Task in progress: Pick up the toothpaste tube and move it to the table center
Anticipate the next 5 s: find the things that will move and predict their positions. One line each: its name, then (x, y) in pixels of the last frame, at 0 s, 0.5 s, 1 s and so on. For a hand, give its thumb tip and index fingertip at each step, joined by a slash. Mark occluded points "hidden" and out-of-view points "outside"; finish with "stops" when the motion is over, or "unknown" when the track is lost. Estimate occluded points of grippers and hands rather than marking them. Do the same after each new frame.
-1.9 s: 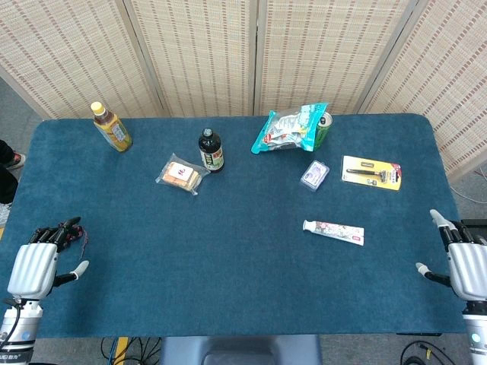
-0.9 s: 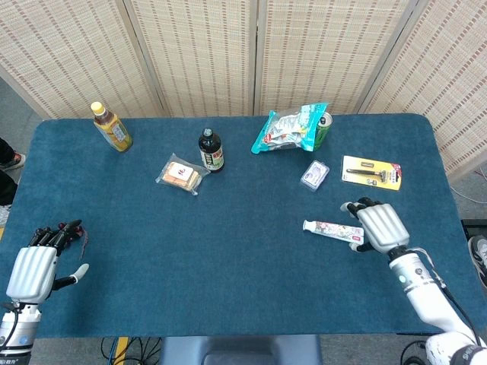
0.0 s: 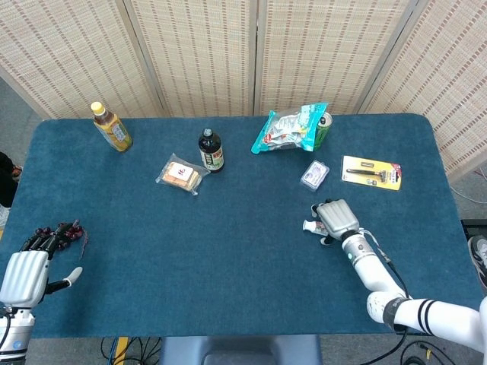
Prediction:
white patterned toothpaste tube: (335, 231) (335, 232) (335, 233) (335, 233) (328, 233) (314, 231) (289, 226) (263, 227) (248, 226) (244, 224) (245, 221)
left robot hand: (81, 268)/(72, 224) (80, 269)/(71, 224) (79, 269)/(67, 224) (78, 269)/(65, 225) (83, 265)/(75, 221) (95, 256)/(94, 212) (119, 246)/(128, 202) (140, 244)/(157, 203) (159, 248)/(185, 210) (173, 252)/(206, 216) (177, 254)/(210, 218)
right robot hand: (322, 241)/(314, 214) (324, 248)/(315, 222) (325, 246)/(317, 224) (326, 242)/(321, 225) (318, 241)/(312, 226) (304, 239)/(297, 224) (282, 234)/(271, 219) (257, 235)/(244, 222) (243, 236)/(229, 222) (237, 233)/(224, 221) (237, 230)/(224, 217)

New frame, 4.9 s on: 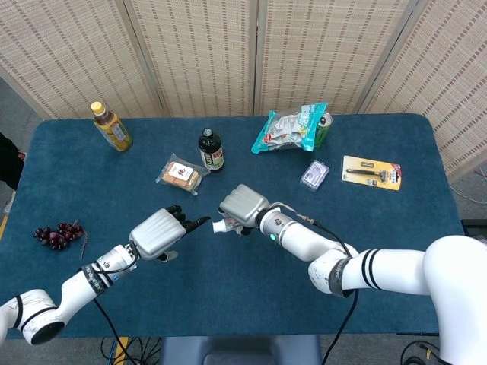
white patterned toothpaste tube: (245, 221) (243, 219) (241, 220) (240, 221) (240, 221) (239, 220) (239, 219) (241, 217) (257, 226) (258, 230) (258, 231)
left robot hand: (177, 254)/(209, 217) (179, 256)/(212, 222) (180, 258)/(212, 227) (178, 258)/(210, 227) (177, 259)/(208, 228) (176, 261)/(207, 231) (177, 263)/(206, 233) (175, 262)/(206, 232) (155, 254)/(183, 219) (147, 254)/(173, 217) (131, 245)/(149, 205)
right robot hand: (237, 230)/(224, 217) (236, 229)/(224, 215) (234, 230)/(221, 217) (232, 231)/(220, 217) (231, 230)/(219, 217) (231, 230)/(219, 216) (231, 229)/(218, 215) (233, 227)/(221, 212) (251, 234)/(240, 220) (259, 236)/(238, 214) (288, 221)/(270, 188)

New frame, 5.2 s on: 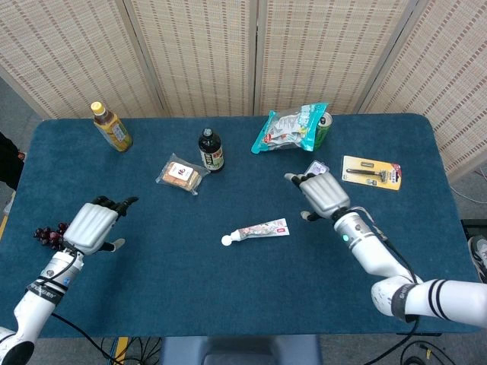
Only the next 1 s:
left robot hand: (123, 241)/(138, 198) (72, 246)/(67, 200) (58, 265)/(48, 221)
right robot hand: (303, 214)/(286, 176) (368, 214)/(364, 173) (412, 250)/(415, 209)

